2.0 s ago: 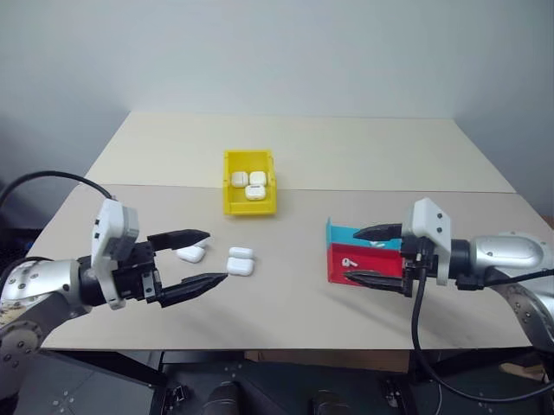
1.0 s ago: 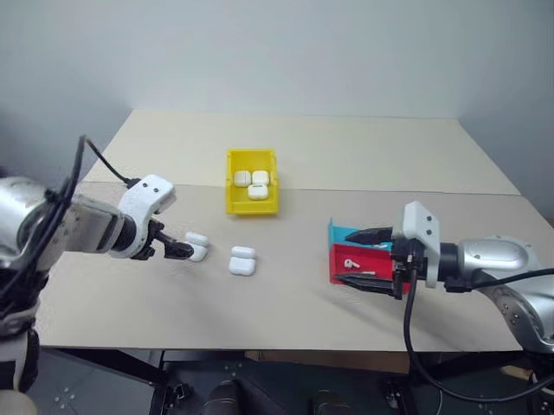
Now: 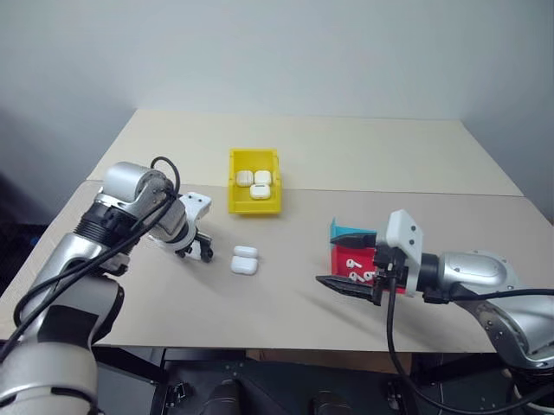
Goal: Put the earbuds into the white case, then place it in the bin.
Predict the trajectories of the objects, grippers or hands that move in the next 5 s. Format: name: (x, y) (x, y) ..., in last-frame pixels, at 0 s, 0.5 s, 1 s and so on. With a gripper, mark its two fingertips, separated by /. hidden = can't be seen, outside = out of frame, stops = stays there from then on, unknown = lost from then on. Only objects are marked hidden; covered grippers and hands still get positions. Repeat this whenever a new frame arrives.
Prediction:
white earbud charging case: (195, 247) (200, 248) (220, 244) (248, 238) (276, 233) (278, 238) (278, 239) (280, 239) (295, 219) stops
white earbud: (356, 277) (356, 277) (356, 277) (356, 277) (356, 277) (356, 277) (353, 278) (351, 250) (322, 201) (307, 201) (309, 204)
left gripper: (183, 254)/(209, 260) (190, 252)/(210, 254) (213, 242)/(233, 255) (244, 231)/(262, 256) (275, 220)/(291, 258) (277, 226)/(293, 264) (278, 227)/(293, 265) (279, 227)/(295, 265) (295, 210)/(310, 245) stops
right gripper: (329, 241)/(315, 278) (327, 244)/(313, 281) (336, 250)/(326, 281) (348, 258)/(341, 281) (360, 266)/(357, 281) (356, 271)/(352, 286) (353, 274)/(351, 284) (350, 247)/(348, 255) (321, 197)/(314, 208) (306, 195)/(298, 206) (309, 199)/(300, 210)

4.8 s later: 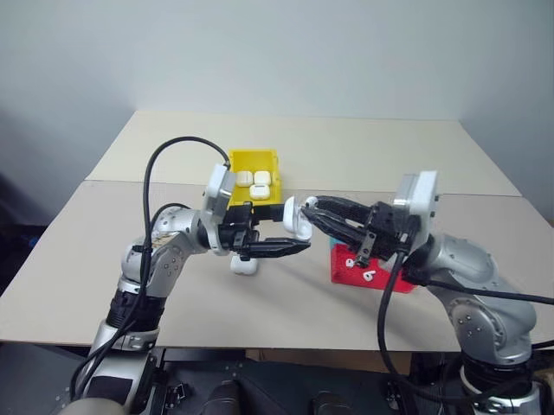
white earbud charging case: (298, 219) (298, 220) (298, 221) (297, 219) (295, 215) (294, 212) (288, 222) (278, 230) (272, 233) (270, 238) (267, 244)
white earbud: (310, 203) (309, 205) (308, 206) (307, 203) (308, 198) (307, 195) (332, 179) hidden hidden hidden hidden
left gripper: (297, 211)/(311, 245) (297, 212)/(311, 246) (297, 213)/(312, 247) (296, 211)/(311, 245) (295, 208)/(310, 241) (294, 207)/(309, 238) (287, 215)/(302, 248) (278, 221)/(293, 255) (272, 223)/(287, 257) (270, 229)/(285, 263) (267, 234)/(283, 269)
right gripper: (309, 198)/(300, 208) (309, 200)/(300, 212) (310, 203)/(300, 215) (310, 199)/(300, 211) (311, 192)/(301, 205) (311, 190)/(301, 203) (336, 173)/(326, 186) (354, 207)/(350, 221) (358, 242)/(357, 255) (365, 253)/(363, 267) (372, 265)/(369, 279)

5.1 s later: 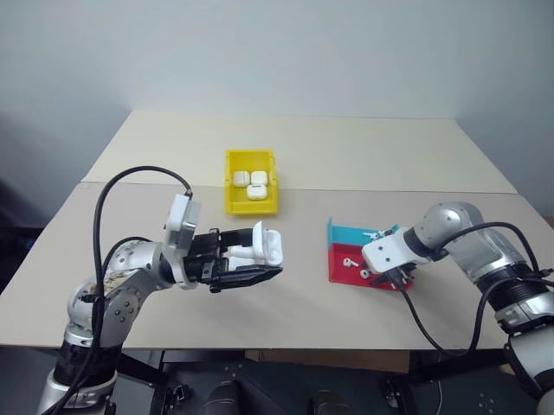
white earbud: (369, 276) (367, 274) (366, 273) (364, 272) (350, 264) (347, 262) hidden hidden hidden (353, 265) (353, 265)
right gripper: (375, 266)/(370, 284) (372, 267)/(368, 282) (369, 267)/(365, 279) (366, 267)/(364, 277) (360, 264)/(359, 275) (352, 254)/(355, 271) (348, 251)/(351, 269) (348, 251)/(347, 268) (347, 248)/(344, 266) (355, 262)/(351, 271) (362, 266)/(359, 275)

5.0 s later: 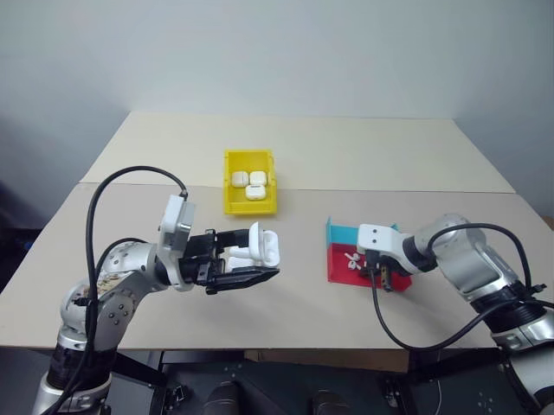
white earbud charging case: (264, 245) (263, 245) (263, 245) (263, 245) (263, 245) (262, 246) (264, 242) (279, 231) (288, 224) stops
white earbud: (353, 265) (353, 265) (353, 265) (353, 265) (353, 265) (352, 264) (340, 244) (315, 212) (295, 201) (292, 210) (295, 218)
left gripper: (264, 235)/(280, 271) (263, 235)/(279, 271) (263, 235)/(279, 270) (263, 237)/(279, 271) (263, 236)/(280, 271) (262, 237)/(279, 272) (264, 233)/(280, 268) (279, 222)/(293, 257) (288, 215)/(301, 250) stops
right gripper: (362, 266)/(359, 275) (367, 264)/(364, 274) (357, 258)/(356, 272) (353, 258)/(352, 275) (352, 259)/(351, 275) (352, 259)/(350, 268) (340, 240)/(338, 249) (315, 207)/(308, 218) (295, 196)/(287, 208) (294, 201)/(284, 216) (310, 191)/(293, 221)

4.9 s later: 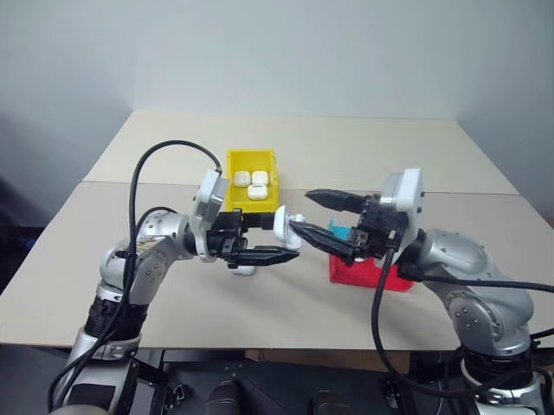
white earbud charging case: (287, 228) (283, 222) (280, 221) (282, 225) (284, 228) (278, 231) (273, 232) (271, 232) (271, 232) (275, 223) (283, 211)
white earbud: (296, 219) (291, 215) (287, 214) (288, 217) (290, 221) (283, 223) (277, 224) (275, 224) (275, 224) (280, 216) (288, 203)
white earbud: hidden hidden (377, 243) (377, 243) (377, 243) (377, 243) hidden hidden (366, 233) (355, 186) (325, 172)
left gripper: (287, 220)/(300, 254) (283, 214)/(297, 248) (280, 212)/(295, 245) (282, 216)/(298, 249) (284, 219)/(301, 253) (277, 221)/(295, 254) (272, 222)/(291, 255) (270, 223)/(289, 256) (270, 223)/(290, 255) (274, 214)/(292, 248) (283, 203)/(299, 235)
right gripper: (305, 194)/(288, 223) (329, 181)/(314, 212) (354, 185)/(342, 213) (361, 206)/(355, 226) (369, 227)/(369, 239) (373, 236)/(375, 245) (374, 238)/(377, 247) (374, 240)/(377, 247) (369, 233)/(370, 241) (354, 182)/(352, 191) (325, 169)/(319, 180)

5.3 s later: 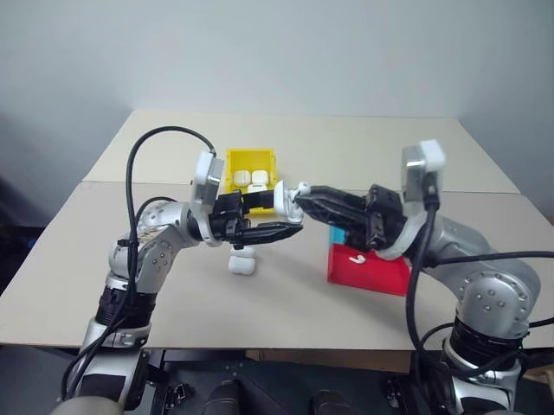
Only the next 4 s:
white earbud charging case: (288, 203) (288, 207) (297, 215) (308, 224) (291, 202) (308, 219) (301, 217) (275, 205) (249, 192)
white earbud: (302, 190) (295, 214) hidden hidden (299, 208) hidden hidden hidden hidden
left gripper: (288, 196)/(304, 227) (289, 202)/(303, 231) (296, 207)/(310, 236) (305, 214)/(319, 243) (288, 194)/(307, 220) (303, 207)/(321, 235) (294, 201)/(314, 221) (268, 184)/(293, 191) (242, 167)/(271, 160)
right gripper: (303, 188)/(294, 199) (296, 206)/(288, 225) (295, 209)/(290, 225) (293, 212)/(294, 218) (308, 201)/(310, 204) (290, 198)/(292, 202) (291, 213)/(293, 217) (306, 209)/(308, 212) (322, 204)/(323, 208)

